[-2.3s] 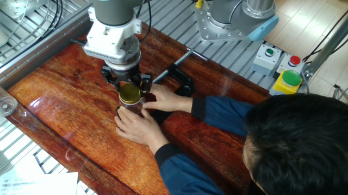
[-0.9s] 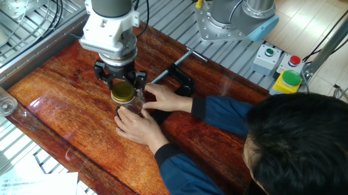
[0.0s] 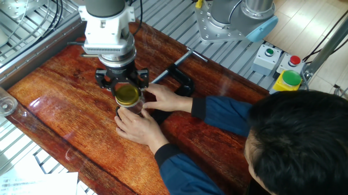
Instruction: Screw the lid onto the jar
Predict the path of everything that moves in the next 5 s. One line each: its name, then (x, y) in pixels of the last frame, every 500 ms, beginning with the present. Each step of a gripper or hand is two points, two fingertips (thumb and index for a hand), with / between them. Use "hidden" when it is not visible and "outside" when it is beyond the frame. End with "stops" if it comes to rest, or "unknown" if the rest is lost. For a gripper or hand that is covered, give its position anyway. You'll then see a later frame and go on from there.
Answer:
gripper: (138, 94)/(119, 94) (137, 88)/(118, 90) (139, 87)/(121, 89) (141, 87)/(123, 90) (139, 89)/(121, 92) (143, 89)/(121, 93) (146, 88)/(119, 94) (148, 84)/(122, 93) (145, 83)/(124, 96) (142, 83)/(126, 100) (139, 82)/(125, 100)

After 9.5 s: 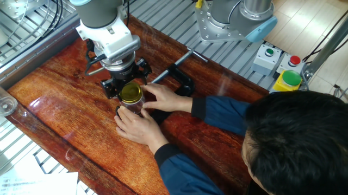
gripper: (146, 83)/(122, 98) (146, 83)/(122, 97) (147, 81)/(123, 95) (148, 81)/(124, 94) (149, 79)/(125, 92) (149, 77)/(125, 90) (149, 75)/(124, 88) (149, 73)/(125, 85) (150, 70)/(126, 82) (151, 66)/(126, 78) (144, 64)/(119, 76)

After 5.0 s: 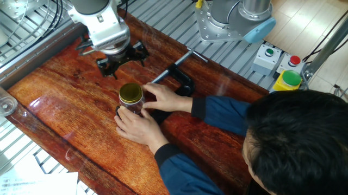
hand on the right: (143, 106)/(143, 86) (143, 106)/(137, 82) (143, 106)/(139, 83) (143, 106)/(142, 86) stops
gripper: (144, 64)/(119, 76) (139, 72)/(114, 85) (142, 78)/(117, 92) (143, 82)/(118, 96) (144, 84)/(119, 97) (145, 84)/(120, 97) (145, 83)/(121, 96) (146, 82)/(121, 95) (145, 81)/(121, 94) (145, 79)/(121, 92) (145, 76)/(121, 90)

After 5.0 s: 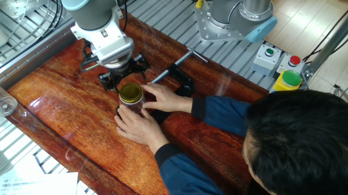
gripper: (145, 76)/(121, 90) (147, 74)/(123, 87) (144, 71)/(121, 84) (142, 72)/(118, 86) (141, 78)/(116, 92) (143, 82)/(118, 95) (144, 84)/(119, 97) (145, 84)/(120, 97) (146, 83)/(121, 96) stops

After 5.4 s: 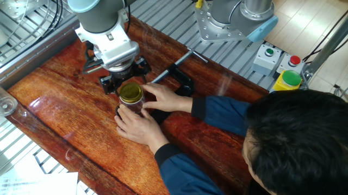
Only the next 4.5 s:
gripper: (145, 79)/(121, 93) (145, 78)/(121, 91) (145, 75)/(121, 88) (142, 73)/(118, 86) (140, 80)/(116, 93) (142, 84)/(118, 98) (144, 85)/(120, 100) stops

